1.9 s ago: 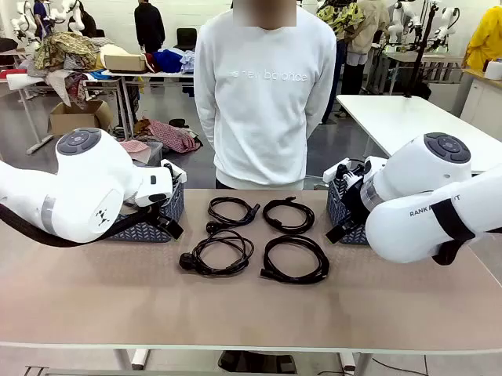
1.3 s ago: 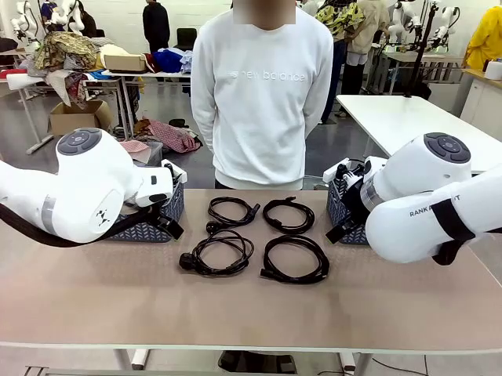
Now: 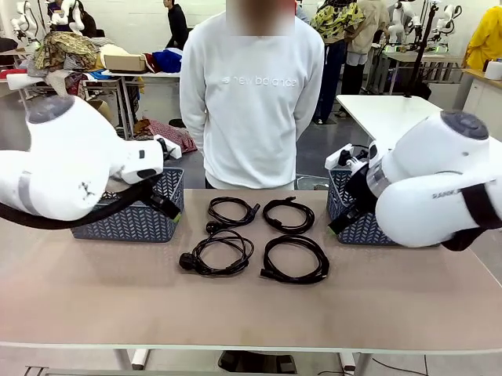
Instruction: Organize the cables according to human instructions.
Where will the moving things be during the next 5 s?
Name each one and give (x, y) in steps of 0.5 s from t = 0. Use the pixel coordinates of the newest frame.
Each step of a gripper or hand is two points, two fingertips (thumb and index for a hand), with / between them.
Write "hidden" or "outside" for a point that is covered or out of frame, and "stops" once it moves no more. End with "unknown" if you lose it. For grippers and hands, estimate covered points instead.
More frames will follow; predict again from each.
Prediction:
hand on the right: outside outside outside outside (309, 187)/(316, 193) (356, 165)/(369, 178) (369, 174)/(385, 185) (369, 178)/(386, 186) (368, 169)/(384, 180) outside outside
robot's left gripper: (176, 219)/(151, 202) (157, 205)/(139, 188) (142, 193)/(133, 178) stops
robot's right gripper: (355, 213)/(332, 231) (369, 195)/(351, 212) (385, 188)/(375, 205) (387, 181)/(377, 197) (387, 181)/(376, 197) (388, 181)/(377, 197) (388, 181)/(377, 197) (388, 181)/(377, 197) (369, 190)/(360, 211) (341, 226)/(339, 251) (332, 239)/(332, 264)

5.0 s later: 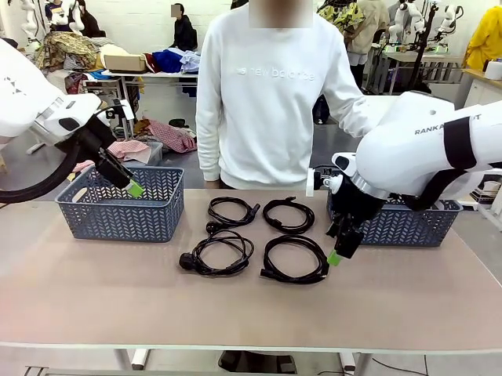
coiled black cable: (295, 259) (295, 259) (295, 259) (295, 259) (295, 259) (295, 259) (295, 260) (295, 263) (295, 267) (311, 245) (327, 224)
robot's right gripper: (332, 239)/(332, 264) (332, 239)/(332, 264) (318, 253)/(319, 279) (308, 266)/(310, 292) (303, 269)/(303, 295) (301, 269)/(300, 294) (298, 275)/(297, 291) (295, 282)/(295, 285) (296, 290)/(296, 293) (297, 277)/(297, 280) (326, 251)/(326, 254)

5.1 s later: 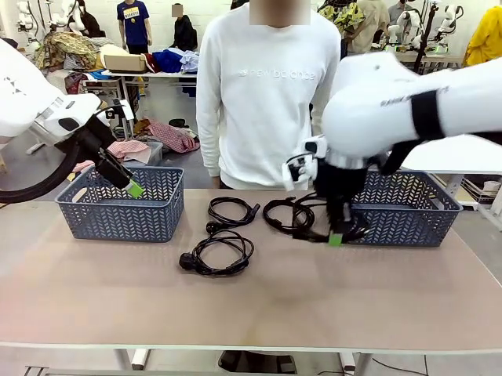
coiled black cable: (330, 219) (366, 181) (377, 171) (375, 172) (383, 172) (391, 173) (384, 176) (380, 209) (379, 219) stops
robot's right gripper: (335, 241)/(336, 245) (371, 202)/(372, 205) (383, 191)/(384, 194) (379, 193)/(380, 195) (390, 193)/(391, 195) (395, 193)/(396, 195) (390, 195)/(391, 197) (386, 193)/(389, 198) (387, 184)/(394, 197) stops

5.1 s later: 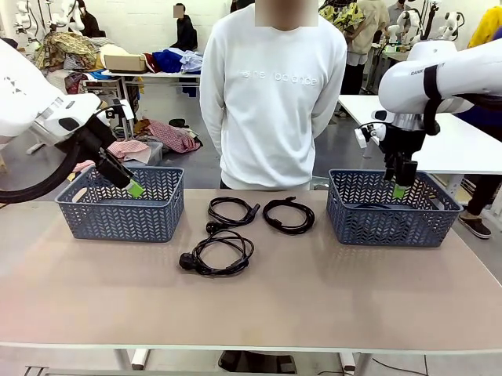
hand on the left: outside outside outside outside outside outside (128, 148)/(119, 161) (142, 177)/(131, 186) (140, 175)/(128, 183) outside (147, 175)/(139, 184)
robot's left gripper: (139, 193)/(131, 177) (139, 193)/(131, 177) (139, 193)/(131, 177) (139, 193)/(131, 177) (139, 193)/(131, 177) (139, 193)/(131, 177) (139, 193)/(131, 177) (139, 193)/(131, 177) (142, 195)/(135, 179) (170, 212)/(170, 190) (188, 228)/(192, 204)
robot's right gripper: (389, 182)/(397, 197) (387, 181)/(387, 197) (375, 204)/(370, 224) (368, 214)/(363, 237) stops

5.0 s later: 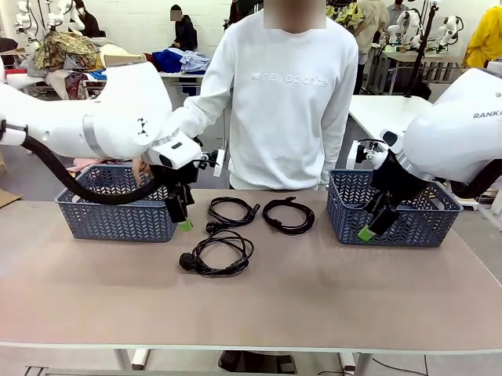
robot's left gripper: (188, 228)/(192, 204) (190, 234)/(195, 209) (190, 234)/(195, 209) (197, 253)/(204, 227) (202, 273)/(211, 248) (209, 280)/(219, 256) (210, 285)/(220, 261) (212, 287)/(222, 264) (212, 288)/(222, 265) (214, 287)/(221, 269) (216, 284)/(220, 276)

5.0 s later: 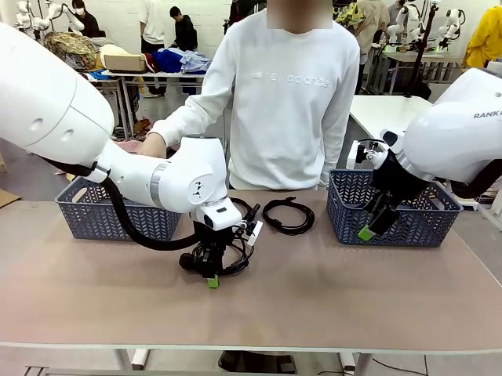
black power cord with plug: (218, 255) (220, 261) (221, 252) (208, 214) (183, 174) (169, 161) (171, 163) (150, 163) (135, 175) (134, 195) (133, 215)
hand on the left: (151, 173)/(143, 183) (151, 173)/(143, 183) (160, 152)/(151, 162) (195, 163)/(188, 170) (227, 191)/(221, 198) (229, 198)/(223, 204) outside outside outside outside outside
robot's left gripper: (216, 284)/(220, 276) (217, 282)/(218, 281) (217, 283)/(219, 279) (213, 235)/(214, 230) (180, 185)/(181, 181) (173, 177)/(174, 173) (175, 178)/(176, 174) (147, 178)/(149, 175) (130, 180)/(131, 177) (135, 183)/(137, 178) (130, 185)/(136, 172)

